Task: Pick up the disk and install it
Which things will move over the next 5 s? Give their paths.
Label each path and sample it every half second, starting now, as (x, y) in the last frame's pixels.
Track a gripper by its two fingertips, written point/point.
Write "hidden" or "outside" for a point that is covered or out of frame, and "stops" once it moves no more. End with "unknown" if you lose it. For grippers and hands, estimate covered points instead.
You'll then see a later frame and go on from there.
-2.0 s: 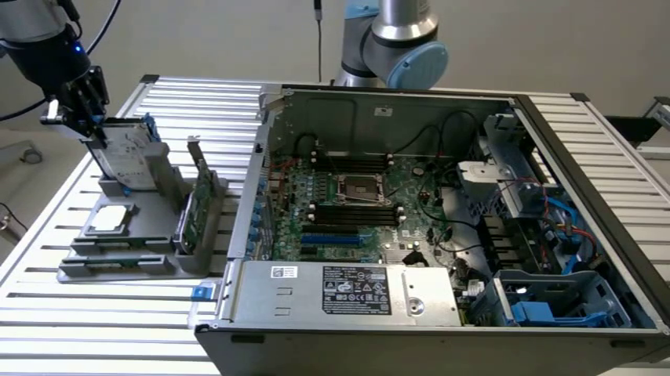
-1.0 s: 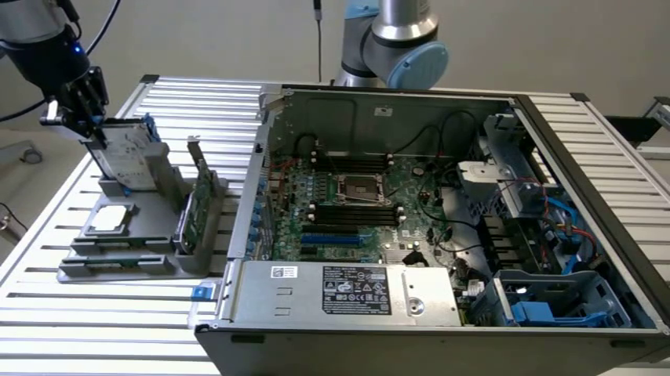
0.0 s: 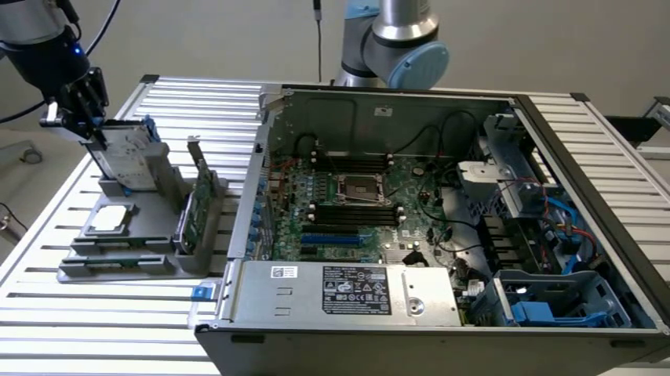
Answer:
hard disk in blue caddy: (132, 157) (132, 157) (132, 158) (132, 158) (131, 158) (131, 159) (131, 159) (130, 158) (129, 155) (124, 144) (117, 132)
gripper: (104, 137)/(99, 148) (104, 138)/(99, 148) (104, 139)/(99, 149) (103, 140)/(98, 150) (103, 140)/(98, 150) (103, 140)/(98, 150) (103, 140)/(98, 150) (103, 140)/(98, 150) (100, 134)/(95, 145) (93, 123)/(88, 133) (87, 110)/(81, 120)

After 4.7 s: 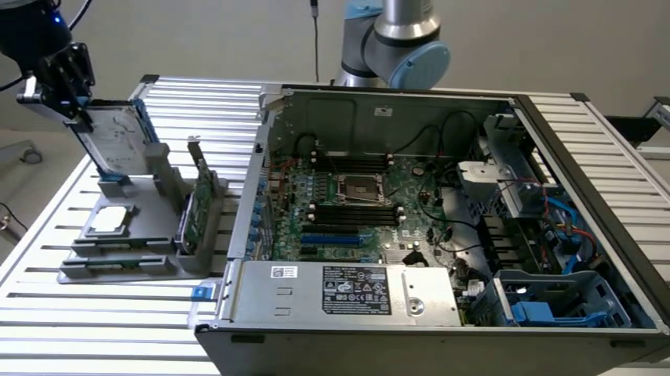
hard disk in blue caddy: (121, 140) (115, 127) (108, 114) (102, 100) (99, 90) (102, 81) (106, 76) (109, 70) (114, 64) (118, 60) (126, 58)
gripper: (91, 118)/(85, 128) (84, 105)/(78, 115) (77, 91)/(70, 101) (70, 76)/(64, 86) (69, 66)/(62, 76) (73, 59)/(66, 69) (77, 53)/(70, 63) (82, 48)/(76, 57) (87, 43)/(81, 51) (93, 39)/(87, 47) (100, 37)/(95, 45)

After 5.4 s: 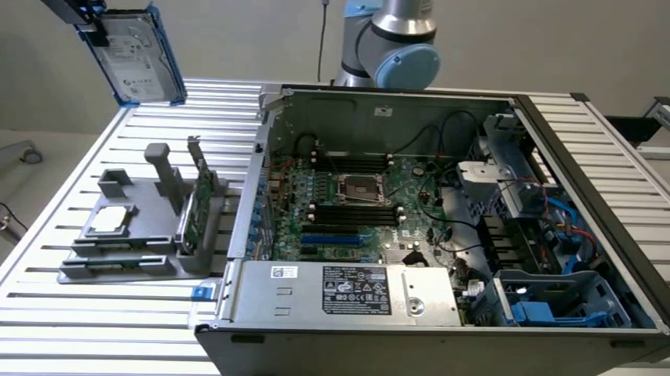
hard disk in blue caddy: (132, 56) (143, 54) (153, 53) (164, 48) (175, 40) (190, 25) (203, 15) (218, 12) (232, 15) (247, 17) (261, 19)
gripper: (108, 35)/(103, 43) (119, 33)/(114, 41) (130, 31)/(126, 39) (142, 28)/(138, 36) (152, 16)/(149, 23) (163, 1)/(159, 8) outside outside outside outside outside

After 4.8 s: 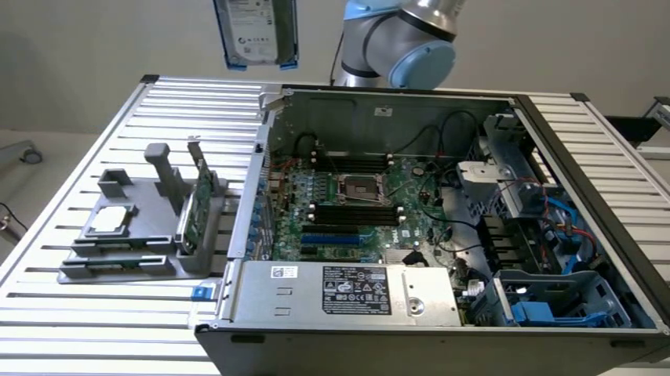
hard disk in blue caddy: (255, 18) (270, 20) (285, 22) (299, 24) (313, 26) (327, 28) (342, 30) (356, 33) (373, 35) (391, 38) (405, 40)
gripper: outside outside outside outside/(274, 1) outside/(288, 3) outside/(300, 5) outside/(315, 8) (330, 2)/(332, 10) (347, 5)/(349, 13) (364, 8)/(366, 17) (382, 12)/(385, 21)

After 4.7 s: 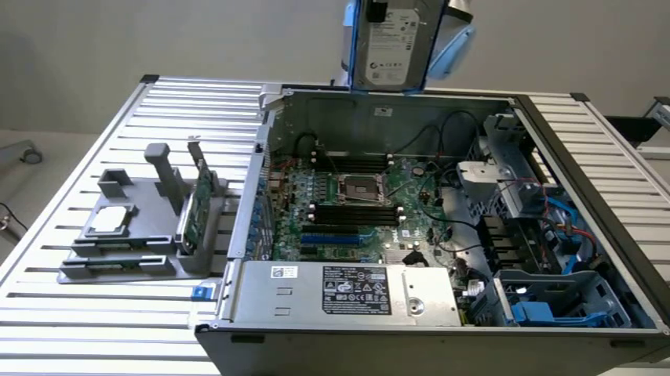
hard disk in blue caddy: (398, 39) (410, 41) (421, 44) (433, 47) (445, 50) (458, 53) (470, 56) (483, 59) (495, 62) (505, 64) (512, 66)
gripper: (371, 10)/(374, 19) (389, 14)/(393, 23) (405, 17)/(409, 26) (409, 19)/(413, 28) (419, 21)/(424, 30) (430, 25)/(435, 34) (443, 29)/(449, 38) (454, 32)/(461, 42) (469, 35)/(476, 46) (476, 38)/(483, 48) (483, 38)/(490, 49)

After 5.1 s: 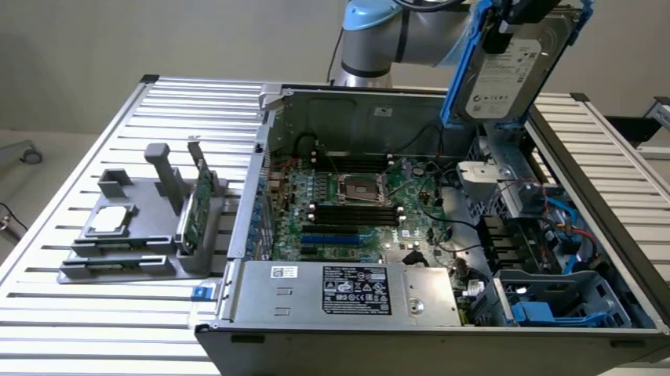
hard disk in blue caddy: (514, 67) (527, 72) (539, 77) (552, 83) (564, 88) (575, 94) (585, 99) (593, 104) (601, 108) (609, 113) (623, 123)
gripper: (485, 39)/(492, 50) (497, 43)/(505, 54) (511, 48)/(519, 59) (525, 54)/(535, 66) (537, 60)/(547, 73) (546, 66)/(557, 79) (555, 71)/(567, 84) (563, 75)/(575, 89) (569, 78)/(582, 92) (576, 83)/(590, 98) (587, 93)/(602, 109)

